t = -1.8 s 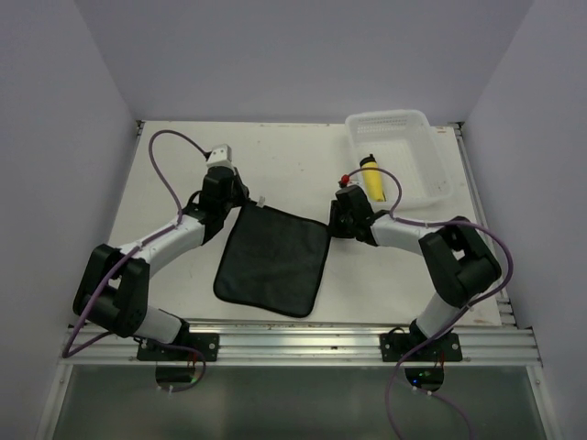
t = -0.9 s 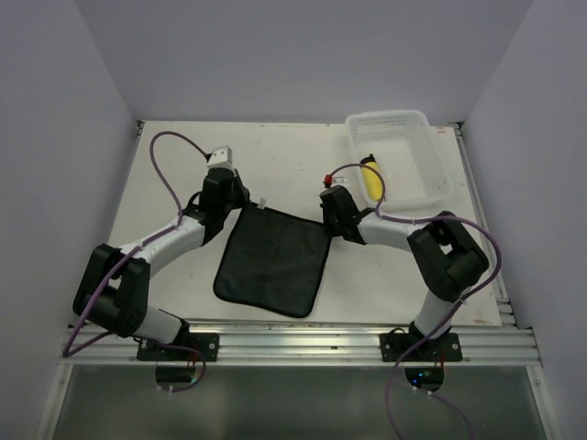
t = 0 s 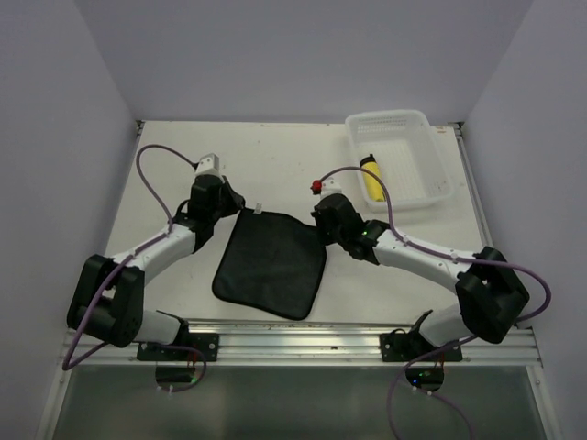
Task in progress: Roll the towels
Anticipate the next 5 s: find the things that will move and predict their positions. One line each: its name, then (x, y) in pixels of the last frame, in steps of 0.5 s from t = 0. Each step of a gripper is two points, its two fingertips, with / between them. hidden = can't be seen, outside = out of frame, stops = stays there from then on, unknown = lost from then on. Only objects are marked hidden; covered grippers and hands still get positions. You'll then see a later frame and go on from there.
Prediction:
purple and black towel: (271, 263) (267, 269) (265, 274) (263, 278) (262, 280) (261, 282) (261, 283) (261, 285) (262, 286) stops
robot's left gripper: (240, 197)/(240, 197) (229, 206)/(229, 206) (219, 212)/(219, 212) (213, 224)/(213, 224) (208, 231)/(208, 231) (207, 234)/(207, 234) (206, 239)/(206, 239) (208, 243)/(208, 243) stops
robot's right gripper: (320, 229)/(320, 229) (316, 247)/(316, 247) (308, 265)/(308, 265) (306, 277)/(306, 277) (306, 282)/(306, 282) (303, 294)/(303, 294) (301, 305)/(301, 305) (298, 314)/(298, 314) (298, 317)/(298, 317) (299, 321)/(299, 321) (299, 323)/(303, 319)

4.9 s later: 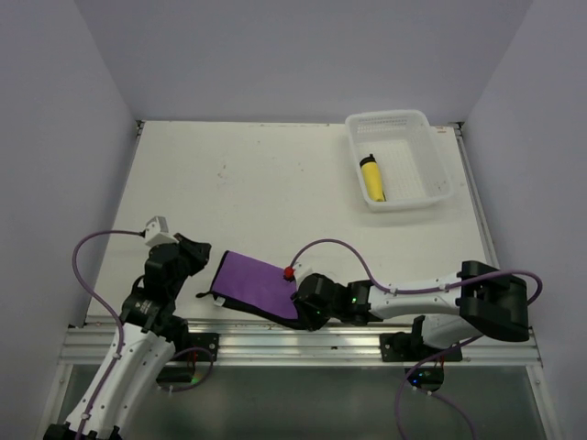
purple and black towel: (264, 290) (264, 290) (264, 290) (265, 290) (264, 289) (268, 283) (270, 277) stops
robot's left gripper: (206, 247)/(209, 245) (215, 244)/(216, 243) (229, 251)/(229, 251) (234, 255)/(234, 255) (232, 257)/(232, 257) (230, 259)/(230, 259) (230, 262)/(230, 262) (233, 263)/(233, 263) (233, 263)/(233, 263) (233, 260)/(233, 260) (233, 256)/(233, 256)
robot's right gripper: (299, 322)/(301, 320) (303, 314)/(308, 310) (316, 299)/(319, 297) (320, 287)/(324, 286) (320, 284)/(323, 283) (321, 265)/(325, 263) (310, 246)/(321, 242) (322, 257)/(336, 253) (328, 256)/(340, 254) (316, 273)/(326, 270) (317, 279)/(324, 278)

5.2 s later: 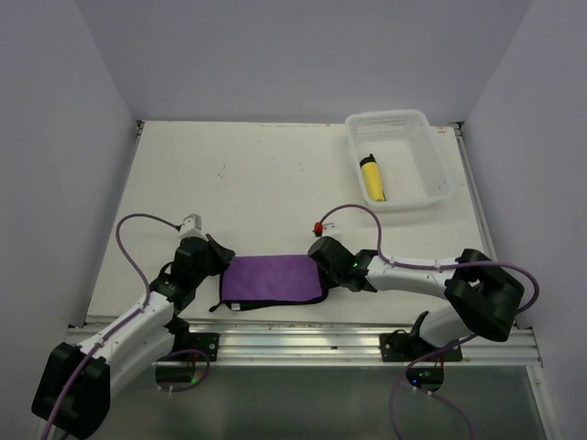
purple and black towel: (273, 280) (296, 273) (293, 271) (289, 269) (279, 272) (273, 276) (269, 279) stops
robot's right gripper: (321, 279)/(325, 278) (345, 265)/(345, 265) (348, 255)/(348, 255) (318, 252)/(318, 252) (288, 259)/(288, 259) (264, 271)/(264, 271) (253, 276)/(253, 276) (251, 279)/(251, 279) (243, 277)/(251, 273) (248, 268)/(257, 264) (248, 265)/(252, 263)

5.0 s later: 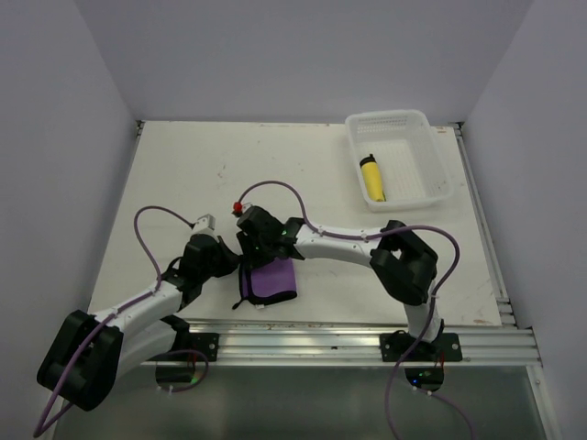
robot's left gripper: (239, 258)/(239, 258) (239, 258)/(239, 258) (238, 258)/(238, 258) (239, 242)/(239, 242) (260, 247)/(260, 247) (260, 254)/(260, 254) (254, 256)/(254, 256) stops
robot's right gripper: (248, 265)/(252, 263) (252, 261)/(252, 261) (250, 260)/(254, 258) (262, 237)/(268, 236) (283, 248)/(283, 248) (291, 254)/(291, 254) (291, 254)/(292, 254) (285, 255)/(285, 255) (289, 275)/(290, 275) (286, 274)/(288, 273) (286, 291)/(288, 290)

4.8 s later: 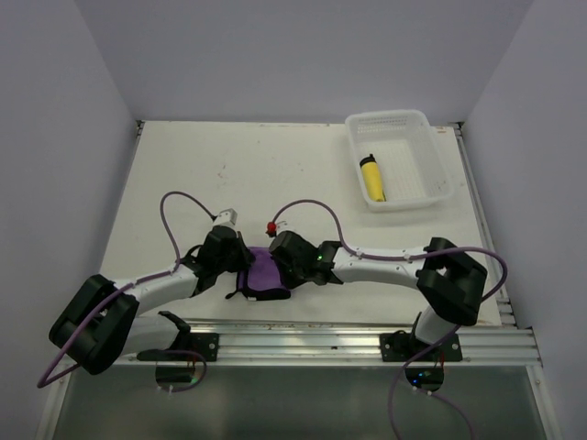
purple and black towel: (266, 273) (266, 273) (266, 273) (266, 273) (266, 273) (265, 273) (273, 272) (294, 270) (305, 269) (302, 270) (299, 270)
robot's left gripper: (253, 257)/(253, 257) (253, 257)/(253, 257) (253, 255)/(253, 255) (252, 256)/(252, 256) (252, 257)/(252, 257) (252, 257)/(252, 257) (253, 255)/(253, 255) (263, 251)/(263, 251) (277, 256)/(277, 256) (303, 279)/(303, 279) (306, 283)/(306, 283)
robot's right gripper: (282, 282)/(284, 281) (285, 292)/(287, 291) (285, 274)/(296, 271) (290, 281)/(301, 280) (288, 287)/(298, 288) (282, 290)/(290, 291) (294, 288)/(294, 288) (324, 278)/(324, 278) (337, 276)/(337, 276) (323, 277)/(323, 277) (318, 283)/(318, 283)

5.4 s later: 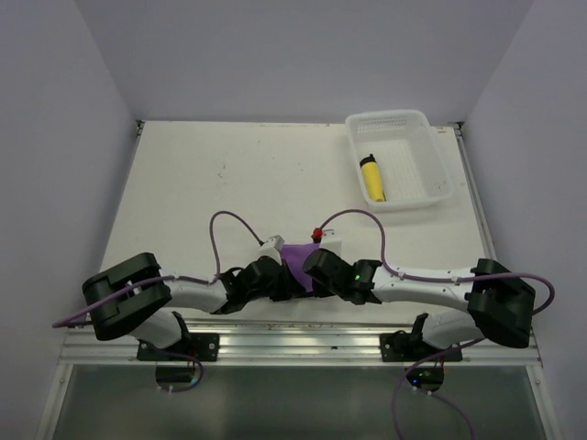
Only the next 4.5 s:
robot's left gripper: (304, 289)/(304, 289) (302, 288)/(302, 288) (299, 287)/(299, 287) (285, 279)/(285, 279) (282, 282)/(282, 282) (282, 282)/(282, 282) (283, 282)/(283, 282) (283, 282)/(283, 282) (283, 276)/(283, 276) (275, 283)/(275, 283)
robot's right gripper: (314, 285)/(314, 285) (308, 285)/(308, 285) (307, 284)/(307, 284) (311, 284)/(311, 284) (308, 281)/(308, 281) (302, 284)/(302, 284) (296, 283)/(296, 283) (286, 284)/(297, 283) stops

